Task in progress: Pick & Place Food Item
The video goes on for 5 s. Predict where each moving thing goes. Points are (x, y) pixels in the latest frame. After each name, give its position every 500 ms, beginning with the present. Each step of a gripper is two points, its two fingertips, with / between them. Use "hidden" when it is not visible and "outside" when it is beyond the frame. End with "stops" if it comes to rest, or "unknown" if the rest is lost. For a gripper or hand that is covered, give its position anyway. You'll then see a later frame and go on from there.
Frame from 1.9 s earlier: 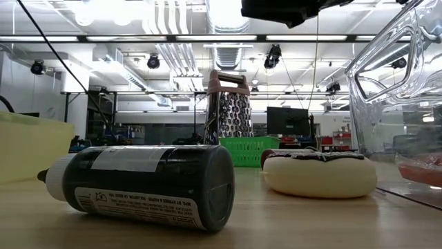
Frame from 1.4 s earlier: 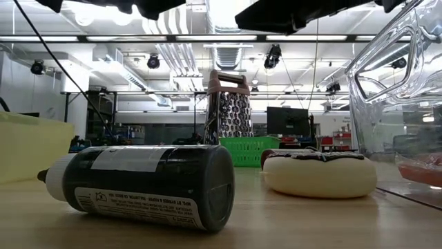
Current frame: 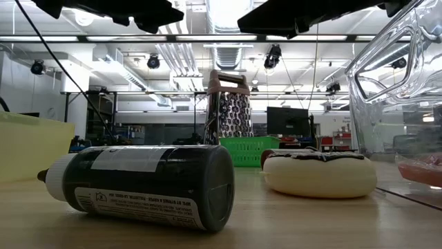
robot's left gripper: (182, 16)/(169, 8) (181, 21)/(168, 11) (191, 39)/(182, 33) (184, 54)/(177, 48) (156, 55)/(152, 49) (141, 73)/(135, 66) (136, 71)/(126, 63) (135, 68)/(124, 59) (128, 68)/(117, 59) (127, 72)/(116, 64) (128, 74)/(117, 66)
robot's right gripper: (237, 28)/(240, 31) (238, 31)/(240, 35) (231, 77)/(235, 78) (234, 82)/(238, 83) (236, 84)/(240, 84) (236, 83)/(239, 83) (235, 81)/(236, 83) (235, 81)/(235, 83) (238, 42)/(235, 48) (286, 40)/(281, 46) (285, 83)/(280, 87)

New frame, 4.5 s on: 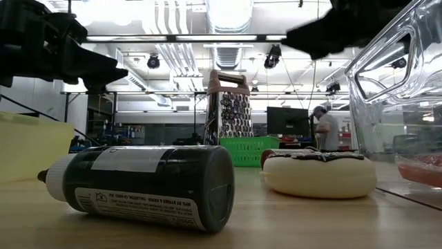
red squeeze bottle: (293, 160) (293, 160) (293, 160) (293, 160) (293, 160) (293, 160) (293, 160) (293, 160) (290, 160) (279, 155) (250, 123)
robot's right gripper: (286, 40)/(281, 46) (285, 83)/(280, 87) (311, 98)/(301, 103) (317, 126)/(306, 130) (321, 133)/(307, 138) (323, 138)/(309, 142) (322, 150)/(307, 154) (318, 151)/(302, 155) (320, 166)/(306, 167) (309, 166)/(302, 166) (273, 129)/(268, 128)

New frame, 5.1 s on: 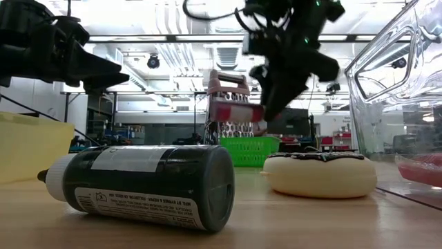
red squeeze bottle: (242, 113) (222, 86) (217, 84) (212, 82) (207, 89) (205, 102) (201, 99) (197, 93) (190, 91) (183, 90) (176, 86)
robot's left gripper: (129, 77)/(121, 69) (129, 66)/(120, 51) (141, 67)/(134, 50) (166, 72)/(160, 54) (181, 77)/(177, 59) (190, 90)/(187, 71) (188, 97)/(186, 80) (187, 95)/(184, 77) (188, 102)/(185, 84) (188, 96)/(186, 89) (186, 91)/(183, 85)
robot's right gripper: (265, 119)/(260, 118) (243, 96)/(239, 92) (235, 94)/(232, 90) (229, 92)/(226, 87) (229, 90)/(225, 85) (227, 108)/(222, 102) (222, 102)/(218, 96) (220, 100)/(216, 93) (209, 87)/(205, 81) (205, 89)/(201, 83) (202, 84)/(199, 78)

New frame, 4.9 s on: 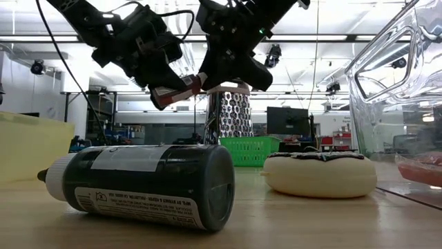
red squeeze bottle: (180, 89) (159, 72) (139, 55) (123, 54) (106, 56) (88, 53) (71, 50) (46, 15) hidden hidden hidden
robot's left gripper: (187, 94)/(184, 88) (175, 63)/(172, 58) (149, 47)/(145, 42) (131, 58)/(128, 55) (118, 67)/(115, 64) (97, 58)/(91, 55) (83, 54)/(72, 50) (60, 12)/(45, 4) outside outside outside
robot's right gripper: (203, 87)/(200, 80) (190, 26)/(189, 24) outside outside outside (281, 9)/(271, 21) (348, 25)/(331, 35) (351, 40)/(335, 50) stops

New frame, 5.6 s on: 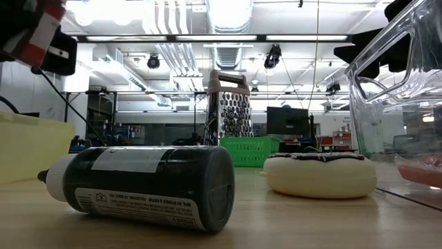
red squeeze bottle: (39, 30) (29, 46) (20, 63) (7, 82) hidden hidden hidden hidden hidden hidden hidden
robot's left gripper: (50, 26)/(31, 17) (54, 41)/(36, 31) (44, 65)/(32, 58) outside outside outside outside outside outside (94, 14)/(78, 4) (96, 31)/(86, 23)
robot's right gripper: (349, 42)/(334, 53) (349, 43)/(334, 54) (347, 51)/(333, 61) (347, 51)/(333, 61) (347, 50)/(333, 61) (347, 50)/(333, 60) (347, 49)/(333, 60) (342, 36)/(328, 47) (290, 43)/(282, 49) (235, 97)/(230, 98) (212, 129)/(205, 128)

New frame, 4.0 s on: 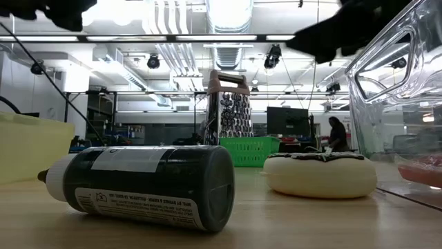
purple squeeze bottle: hidden hidden hidden hidden hidden hidden hidden (177, 151) (169, 130) (157, 98) (149, 85)
robot's left gripper: outside (94, 14)/(78, 4) (96, 31)/(86, 23) (98, 41)/(90, 35) (98, 42)/(90, 36) (98, 42)/(90, 35) (98, 41)/(90, 34) (98, 41)/(90, 34) (93, 18)/outside (91, 37)/(77, 15) (94, 55)/(86, 36)
robot's right gripper: (290, 43)/(282, 49) (235, 97)/(230, 98) (212, 129)/(205, 128) (203, 145)/(197, 142) (204, 146)/(197, 143) (203, 146)/(197, 142) (202, 169)/(195, 165) (189, 158)/(185, 154) (184, 132)/(180, 124) (171, 99)/(167, 89) (163, 87)/(157, 76)

